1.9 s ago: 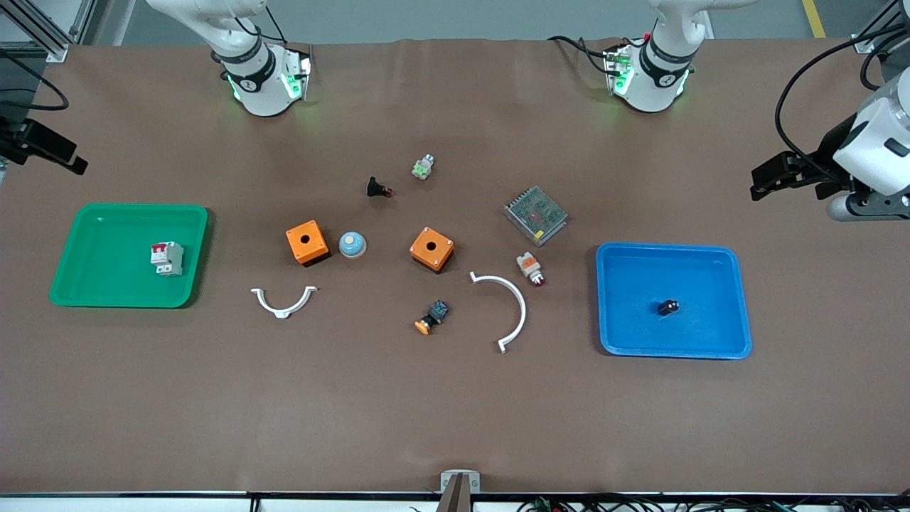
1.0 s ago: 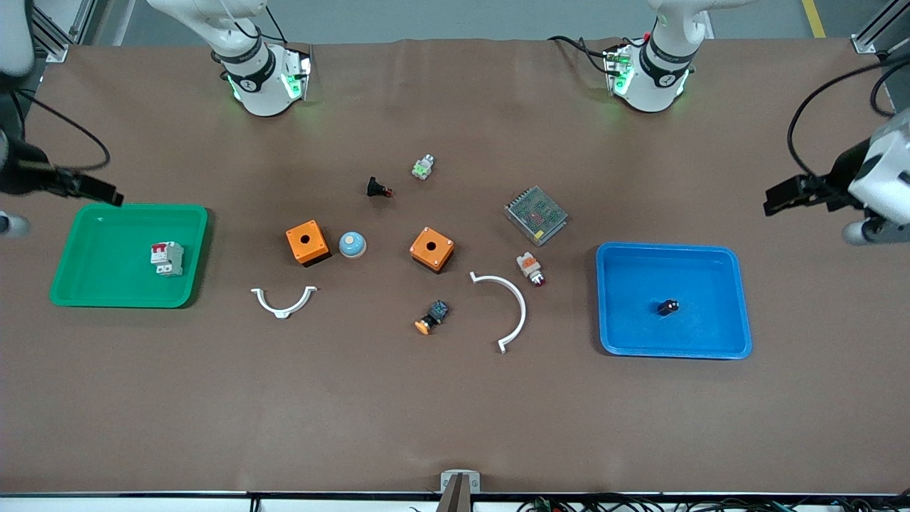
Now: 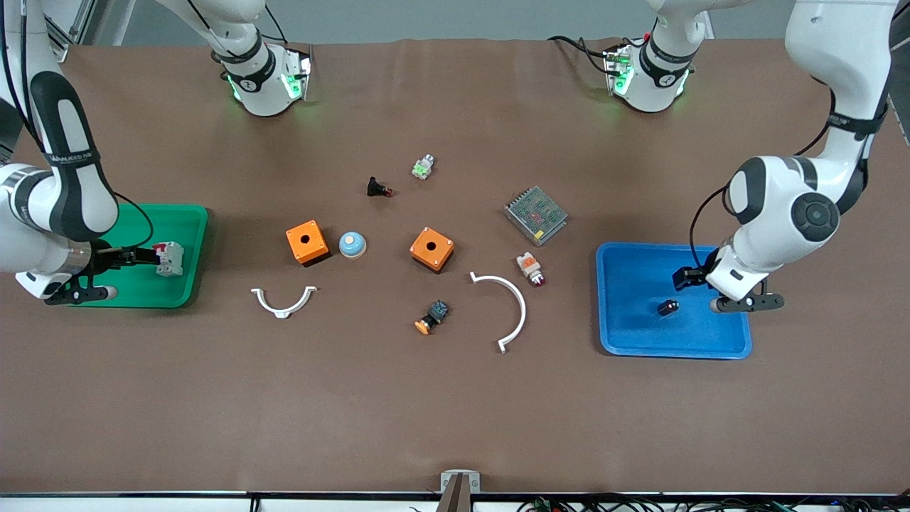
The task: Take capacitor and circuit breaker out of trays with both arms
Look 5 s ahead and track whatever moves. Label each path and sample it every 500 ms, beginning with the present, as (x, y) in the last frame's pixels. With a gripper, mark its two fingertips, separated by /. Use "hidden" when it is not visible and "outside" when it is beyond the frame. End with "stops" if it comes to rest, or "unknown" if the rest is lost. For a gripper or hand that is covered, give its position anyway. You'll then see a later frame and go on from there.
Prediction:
white and red circuit breaker: (168, 257) (168, 257) (168, 257) (168, 257) (168, 257) (168, 257) (172, 260) (246, 271) (307, 279) (327, 292) (326, 294)
small black capacitor: (668, 307) (668, 307) (668, 307) (668, 307) (668, 307) (668, 307) (672, 311) (642, 292) (551, 240) (508, 209) (508, 215)
robot's left gripper: (677, 288)/(708, 286) (661, 294)/(688, 293) (659, 300)/(680, 299) (660, 304)/(677, 303) (659, 308)/(676, 307) (661, 309)/(674, 309) (664, 314)/(677, 313) (634, 293)/(649, 292) (555, 244)/(570, 244) (509, 214)/(523, 213) (505, 217)/(518, 216)
robot's right gripper: (120, 264)/(156, 260) (135, 262)/(169, 256) (138, 262)/(172, 256) (147, 263)/(180, 259) (148, 263)/(181, 260) (159, 262)/(175, 260) (164, 263)/(179, 262) (239, 275)/(255, 277) (300, 282)/(315, 287) (320, 293)/(334, 298) (298, 291)/(324, 301)

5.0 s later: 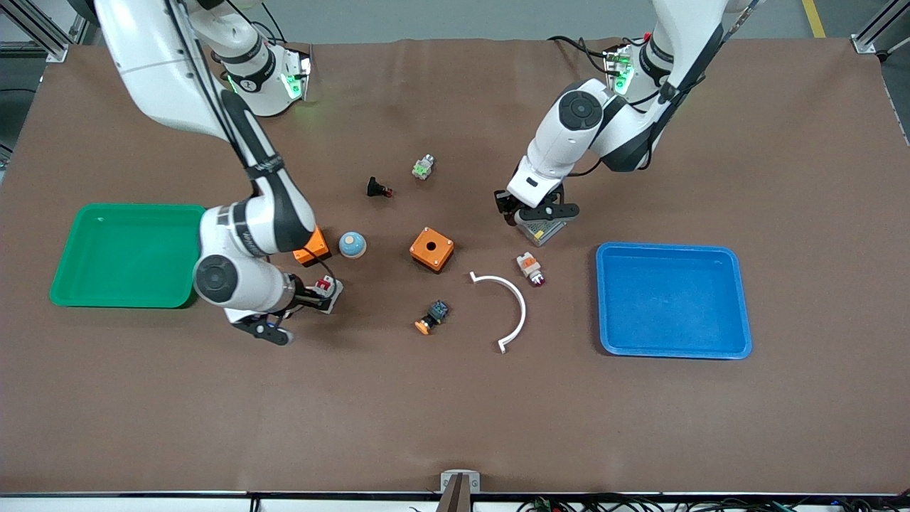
small black capacitor: (508, 215) (491, 225) (485, 239) stops
robot's left gripper: (504, 217)/(517, 216) (487, 227)/(500, 225) (481, 244)/(493, 241) (478, 246)/(498, 240) (490, 275)/(526, 263) (530, 294)/(571, 277) (643, 301)/(692, 284) (745, 248)/(804, 244) (754, 201)/(814, 198) (757, 185)/(818, 182) (756, 178)/(817, 177)
robot's right gripper: (297, 291)/(323, 301) (215, 273)/(254, 288) (140, 237)/(184, 247) (103, 212)/(150, 219) (67, 210)/(120, 219) (60, 207)/(114, 216) (50, 205)/(105, 214) (28, 176)/(86, 186) (33, 177)/(91, 187) stops

